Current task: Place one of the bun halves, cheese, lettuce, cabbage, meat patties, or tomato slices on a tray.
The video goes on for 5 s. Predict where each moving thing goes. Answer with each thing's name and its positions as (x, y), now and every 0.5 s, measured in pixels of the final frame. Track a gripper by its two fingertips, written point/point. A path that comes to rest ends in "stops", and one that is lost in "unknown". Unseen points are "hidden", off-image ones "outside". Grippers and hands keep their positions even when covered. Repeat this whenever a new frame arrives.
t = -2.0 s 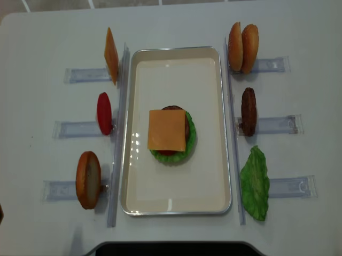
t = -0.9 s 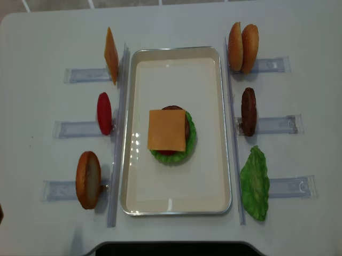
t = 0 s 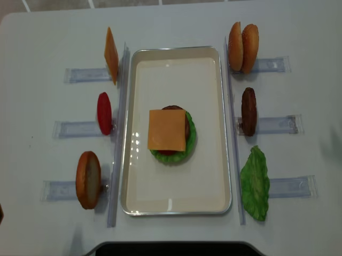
sesame top bun: (236, 47) (236, 47) (236, 47) (236, 47) (236, 47) (236, 47) (235, 47) (234, 46) (234, 43) (230, 56) (217, 103)
black robot gripper: outside (331, 19)/(341, 18) (268, 20)/(298, 18) (235, 29)/(264, 28) (223, 37)/(249, 35) (221, 40)/(247, 37) (221, 52)/(244, 49) (228, 50)/(241, 48) (228, 45)/(241, 43) (224, 57)/(238, 55) (211, 107)/(224, 106)

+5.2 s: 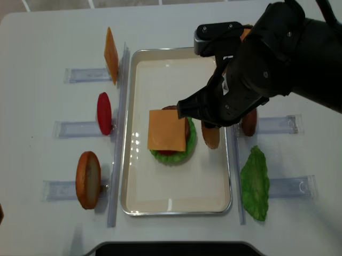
sesame top bun: (211, 122) (184, 106) (162, 88) (162, 101) (163, 114) (166, 120) (171, 123) (173, 126) stops
black robot gripper: (206, 127)/(219, 127) (181, 108)/(193, 112) (161, 85)/(169, 93) (161, 98)/(169, 104) (161, 111)/(169, 116) (160, 119)/(170, 123) (162, 124)/(177, 129) (179, 114)/(195, 119) (206, 87)/(229, 89) (233, 59)/(263, 59) (251, 40)/(286, 38)

